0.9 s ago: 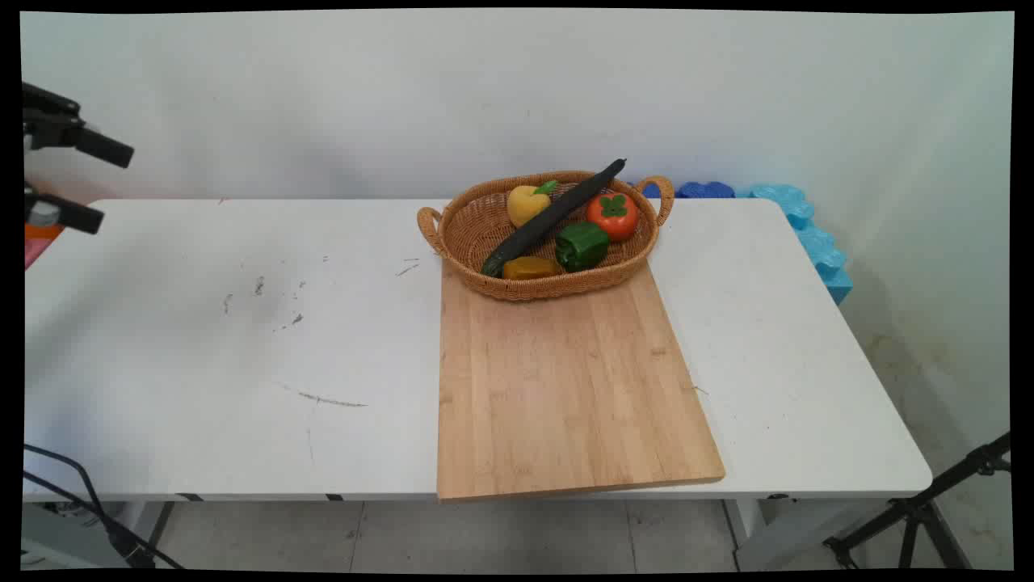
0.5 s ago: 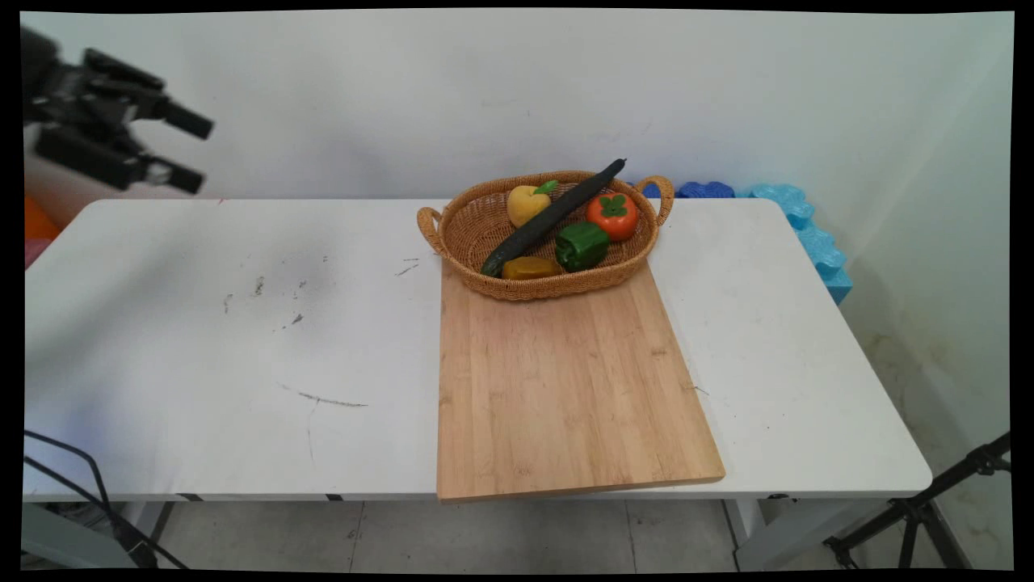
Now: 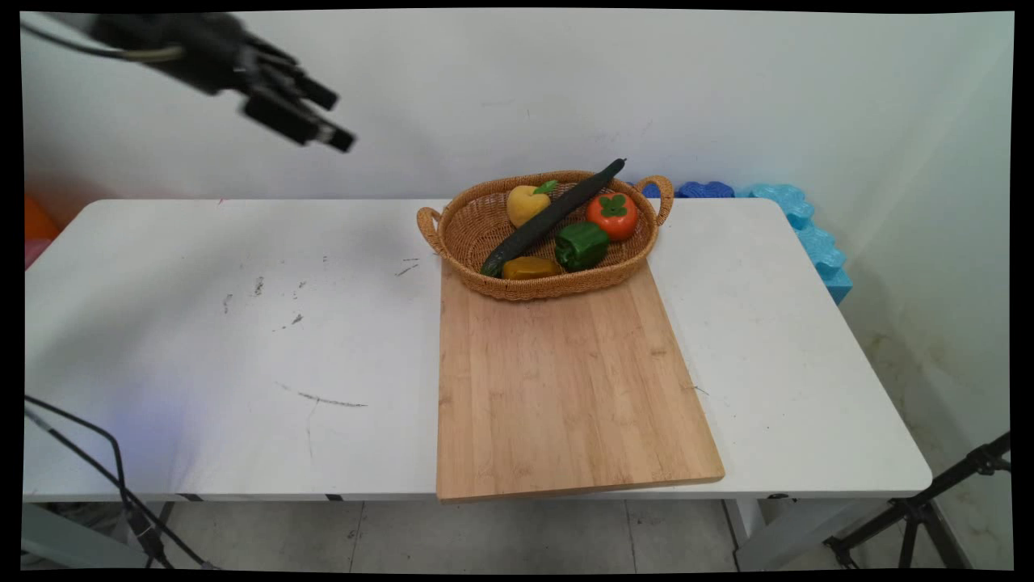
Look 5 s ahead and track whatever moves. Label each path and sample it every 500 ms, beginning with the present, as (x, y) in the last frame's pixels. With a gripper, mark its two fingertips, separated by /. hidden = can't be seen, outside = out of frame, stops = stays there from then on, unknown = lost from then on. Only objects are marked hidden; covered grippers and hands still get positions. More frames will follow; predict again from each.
long dark green cucumber: (549, 217) (549, 217) (549, 217) (549, 217) (550, 217) (552, 217) (557, 198) (563, 174) (559, 186) (542, 259) (538, 305)
black two-finger gripper: (334, 102)/(351, 144) (443, 143)/(453, 159) (511, 185)/(510, 202) (533, 211)/(536, 231) (533, 221)/(543, 244) (532, 226)/(541, 244) (533, 208)/(540, 223) (530, 185)/(535, 200) (517, 199)/(521, 214) (493, 268)/(492, 282) (488, 312)/(492, 328)

